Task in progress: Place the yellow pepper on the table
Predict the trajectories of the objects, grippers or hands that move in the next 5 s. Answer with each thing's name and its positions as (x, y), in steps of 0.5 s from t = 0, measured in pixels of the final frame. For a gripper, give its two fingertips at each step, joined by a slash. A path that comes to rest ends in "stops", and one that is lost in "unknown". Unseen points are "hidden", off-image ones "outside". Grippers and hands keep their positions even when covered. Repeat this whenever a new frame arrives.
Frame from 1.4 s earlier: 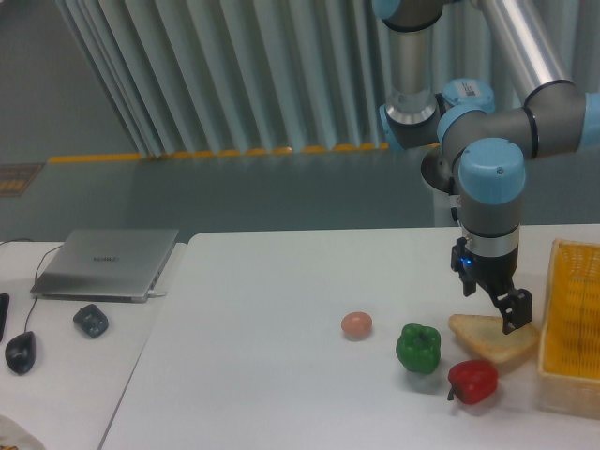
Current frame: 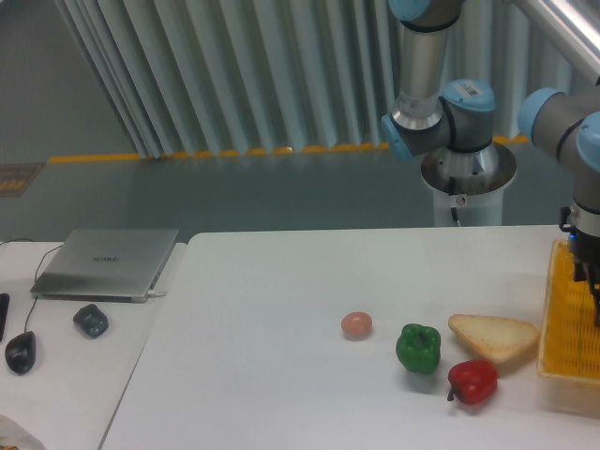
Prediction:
yellow bell pepper: hidden hidden hidden hidden hidden hidden hidden (570, 310) (550, 322) (515, 343) (480, 365)
gripper: outside/(579, 282) outside outside outside outside outside outside outside (562, 317)/(545, 302) (520, 338)/(500, 326) (490, 361)/(470, 352)

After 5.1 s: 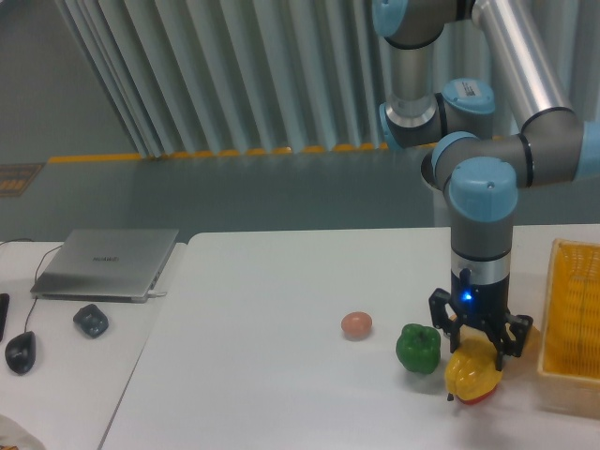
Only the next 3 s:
yellow bell pepper: (472, 369) (448, 376) (424, 382) (400, 389) stops
gripper: (489, 365)/(469, 357) (458, 369)/(437, 363) (447, 366)/(425, 360) (462, 369)/(411, 355) (463, 367)/(412, 352) (505, 340)/(462, 313) (557, 314)/(519, 281)

